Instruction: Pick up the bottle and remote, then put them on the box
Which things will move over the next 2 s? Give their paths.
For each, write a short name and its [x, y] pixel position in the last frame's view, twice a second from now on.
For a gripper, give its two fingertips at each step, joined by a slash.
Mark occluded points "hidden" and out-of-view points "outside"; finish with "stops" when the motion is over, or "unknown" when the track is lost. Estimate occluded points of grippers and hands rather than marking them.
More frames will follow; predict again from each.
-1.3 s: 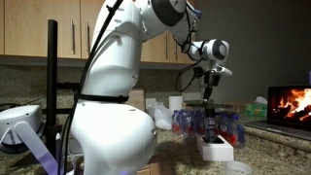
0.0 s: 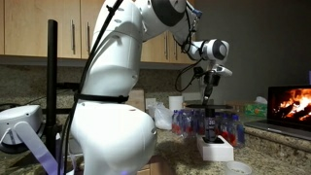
gripper: [204, 104]/[204, 105] [205, 100]/[206, 101] [208, 78]/[213, 80] [216, 81]/[225, 84] [221, 87]/[230, 90]

